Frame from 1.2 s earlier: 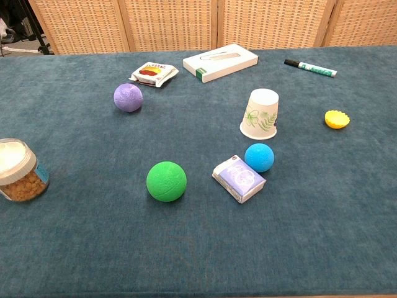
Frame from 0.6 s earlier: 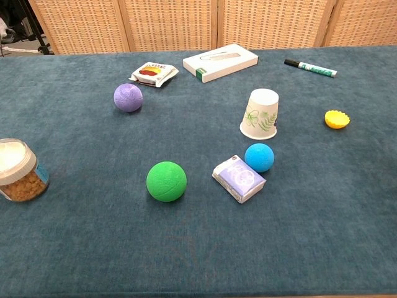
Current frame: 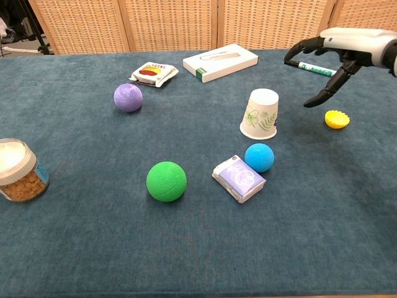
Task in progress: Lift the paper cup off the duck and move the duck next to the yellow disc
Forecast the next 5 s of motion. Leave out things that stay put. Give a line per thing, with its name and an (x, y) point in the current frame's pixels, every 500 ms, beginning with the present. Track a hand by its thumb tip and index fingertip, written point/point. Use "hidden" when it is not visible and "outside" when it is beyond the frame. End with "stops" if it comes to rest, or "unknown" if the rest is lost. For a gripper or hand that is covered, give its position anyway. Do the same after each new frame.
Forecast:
white paper cup with green leaf print: (260, 114) (260, 114) (259, 113) (248, 95) (262, 131) (283, 181) (288, 203) stops
right robot hand: (305, 105)/(285, 61) (272, 114)/(258, 81) (259, 112)/(253, 92) (248, 94)/(243, 72) (268, 136)/(252, 108) (295, 194)/(267, 160) (311, 194)/(242, 114) (279, 109)/(257, 76) (256, 115)/(249, 97) (250, 126)/(245, 113) (256, 130)/(251, 118)

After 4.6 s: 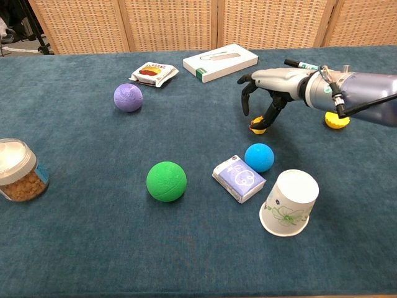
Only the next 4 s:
small yellow toy duck: (258, 125) (258, 125) (264, 111) (281, 97) (328, 99) (335, 107) (337, 112) (337, 115) (337, 117)
right robot hand: (251, 127)/(246, 115) (257, 131)/(252, 119) (264, 118)/(259, 105) (281, 105)/(277, 91) (328, 107)/(322, 94) (336, 114)/(330, 101) (338, 118)/(331, 106) (339, 118)/(330, 105) (360, 101)/(342, 63)

